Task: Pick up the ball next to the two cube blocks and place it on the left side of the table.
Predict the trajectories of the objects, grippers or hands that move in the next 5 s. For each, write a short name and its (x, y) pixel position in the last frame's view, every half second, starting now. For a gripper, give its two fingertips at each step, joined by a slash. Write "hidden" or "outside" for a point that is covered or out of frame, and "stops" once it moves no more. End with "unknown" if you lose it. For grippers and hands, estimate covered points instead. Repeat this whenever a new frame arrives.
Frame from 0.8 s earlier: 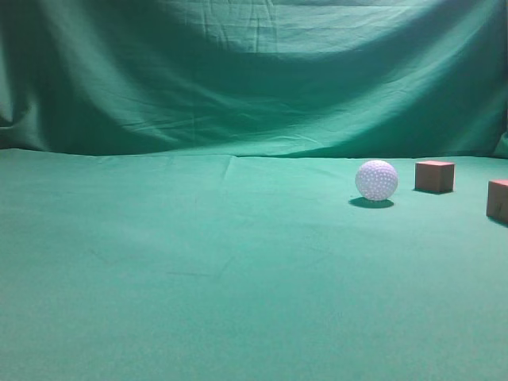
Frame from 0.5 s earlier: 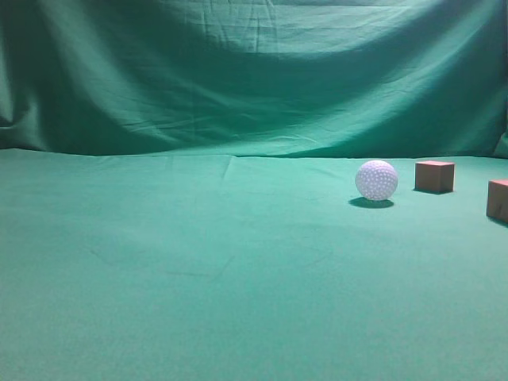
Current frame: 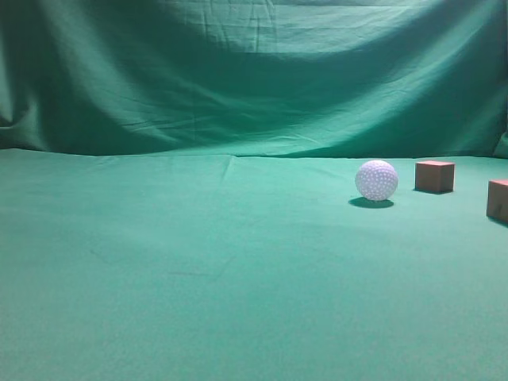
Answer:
white dimpled ball: (376, 180) (376, 180) (376, 180) (376, 180) (376, 180) (376, 180) (358, 154) (179, 70) (71, 118) (3, 168) (5, 171)
black robot gripper: outside outside outside outside outside (348, 172)/(414, 173) (335, 164)/(380, 166) (157, 77)/(197, 88) (59, 122)/(88, 131) (0, 168)/(21, 175) outside

